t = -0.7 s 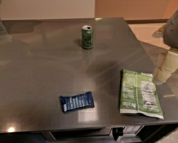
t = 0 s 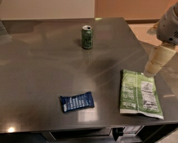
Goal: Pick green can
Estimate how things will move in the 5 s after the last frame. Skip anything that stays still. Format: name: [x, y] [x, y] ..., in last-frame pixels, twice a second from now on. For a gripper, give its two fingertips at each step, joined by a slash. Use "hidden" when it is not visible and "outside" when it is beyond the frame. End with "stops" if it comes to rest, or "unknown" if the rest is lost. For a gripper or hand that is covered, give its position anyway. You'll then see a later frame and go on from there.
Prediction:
robot gripper: [147, 75]/[148, 33] [132, 65]/[136, 28] [117, 55]/[124, 26] [103, 48]/[114, 24] [94, 44]/[105, 22] [88, 43]/[97, 22] [85, 41]/[92, 24] [84, 39]/[89, 28] [83, 37]/[86, 31] [83, 37]/[86, 31] [84, 35]/[86, 28]

